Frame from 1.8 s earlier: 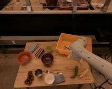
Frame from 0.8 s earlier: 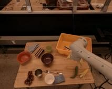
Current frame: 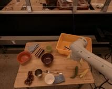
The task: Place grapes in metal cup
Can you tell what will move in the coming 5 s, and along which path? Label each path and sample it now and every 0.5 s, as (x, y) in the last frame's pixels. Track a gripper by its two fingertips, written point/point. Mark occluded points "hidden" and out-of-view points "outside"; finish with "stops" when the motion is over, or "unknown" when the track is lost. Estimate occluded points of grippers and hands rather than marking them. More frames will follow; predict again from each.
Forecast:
robot's right gripper: (80, 64)/(68, 59) (80, 64)/(68, 59) (76, 62)/(64, 58) (76, 62)/(63, 57) (75, 61)/(62, 57) (68, 60)/(56, 56) (56, 59)/(44, 55) (43, 59)/(29, 58) (42, 59)/(29, 58) (36, 57)/(22, 61) (37, 61)/(24, 66)

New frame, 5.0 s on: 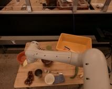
bunch of dark red grapes: (29, 78) (29, 78) (29, 79) (29, 79) (29, 79) (30, 79) (30, 79) (32, 72) (36, 64) (39, 58) (39, 60)
robot's right gripper: (37, 61)/(24, 66) (36, 65)/(23, 71) (35, 67)/(23, 73) (35, 68)/(23, 75) (37, 71)/(26, 76) (34, 72)/(31, 73) (32, 72)/(32, 73) (32, 66)/(31, 66) (33, 58)/(32, 58) (38, 54)/(37, 54) (39, 55)/(38, 55)

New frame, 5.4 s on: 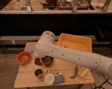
bunch of dark red grapes: (38, 62) (39, 65) (37, 68) (35, 70) (35, 71) (36, 71) stops
robot's right gripper: (38, 57)/(37, 57) (37, 58)/(36, 59) (35, 62)/(34, 62) (34, 64)/(33, 64) (34, 66)/(33, 66) (35, 66)/(34, 66) (35, 66)/(34, 66) (34, 66)/(33, 66) (35, 66)/(34, 66) (36, 67)/(35, 67) (36, 67)/(35, 67)

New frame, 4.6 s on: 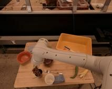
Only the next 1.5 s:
robot's right gripper: (36, 67)/(35, 67) (36, 67)/(35, 67) (39, 66)/(32, 67) (43, 66)/(28, 67)

